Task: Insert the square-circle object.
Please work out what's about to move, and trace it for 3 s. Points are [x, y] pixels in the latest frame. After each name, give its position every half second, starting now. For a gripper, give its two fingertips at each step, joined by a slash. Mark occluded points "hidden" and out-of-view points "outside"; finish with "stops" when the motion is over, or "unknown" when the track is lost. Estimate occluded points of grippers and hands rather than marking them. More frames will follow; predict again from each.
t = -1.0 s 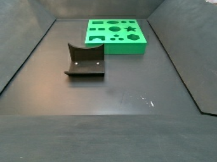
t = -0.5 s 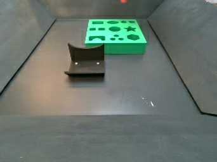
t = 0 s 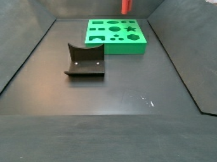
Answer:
red square-circle peg: [127, 0] [129, 4] [130, 8] [130, 11] [130, 14] [130, 18] [130, 20]
robot gripper: outside outside [131, 8]/[130, 6] [130, 10]/[129, 8] [129, 12]/[128, 10] [129, 16]/[129, 14] [129, 18]/[129, 17]

